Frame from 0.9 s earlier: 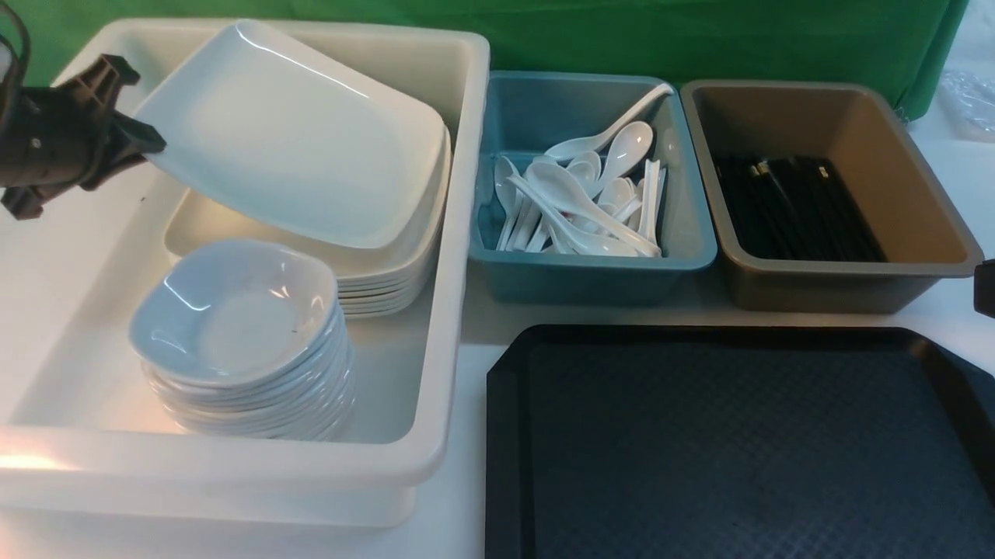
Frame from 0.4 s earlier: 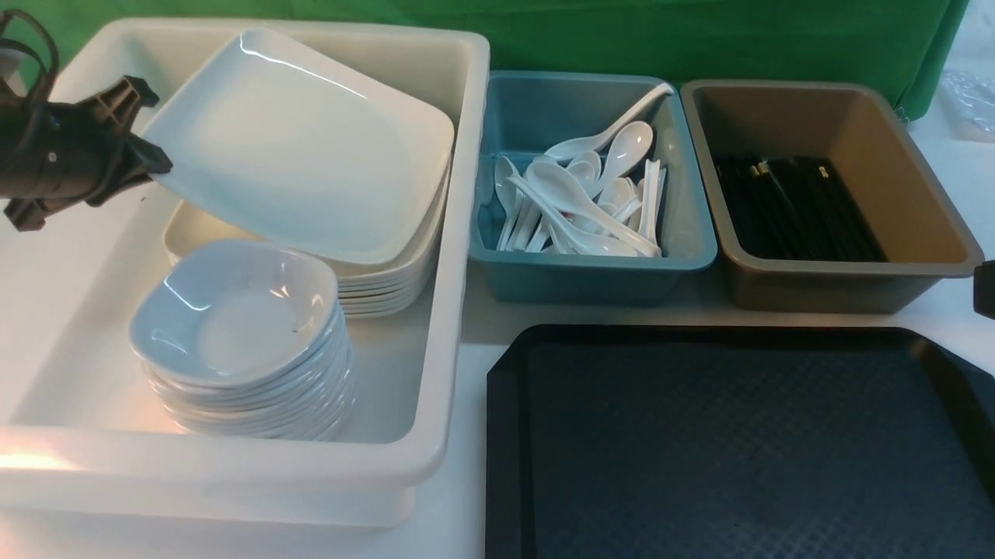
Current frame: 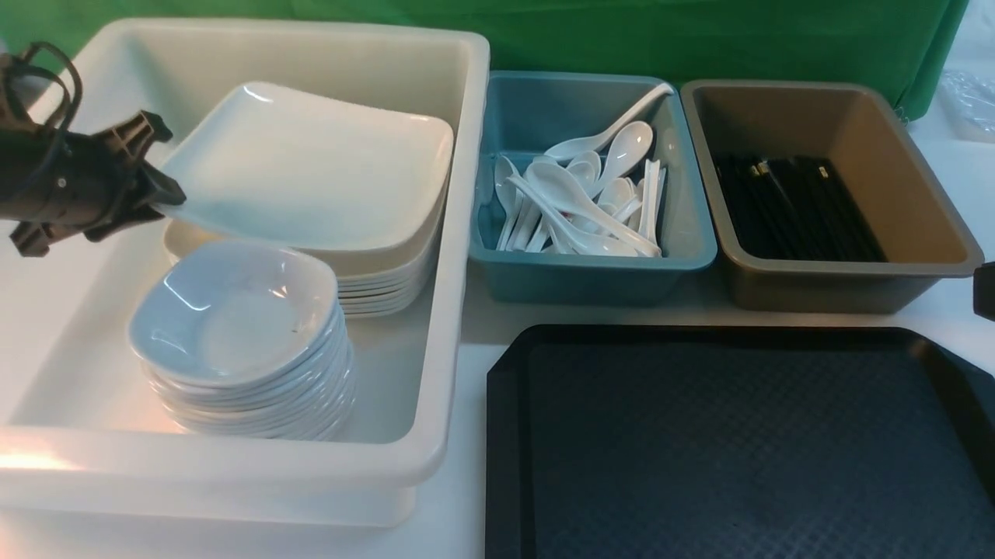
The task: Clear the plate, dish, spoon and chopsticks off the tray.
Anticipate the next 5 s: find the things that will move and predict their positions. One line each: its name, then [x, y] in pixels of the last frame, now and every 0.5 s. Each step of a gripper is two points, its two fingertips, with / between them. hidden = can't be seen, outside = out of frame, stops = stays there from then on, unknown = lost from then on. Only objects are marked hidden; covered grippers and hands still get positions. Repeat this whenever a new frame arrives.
robot's left gripper: [165, 206]/[180, 193] [128, 211]/[179, 185] [182, 83]/[184, 83] [213, 158]/[213, 158] [90, 474]/[90, 474] [92, 465]/[92, 465] [89, 461]/[89, 461] outside outside outside [7, 498]/[8, 498]
robot's right gripper: [992, 283]/[993, 281] [989, 293]/[992, 292] outside outside outside outside outside outside outside stops

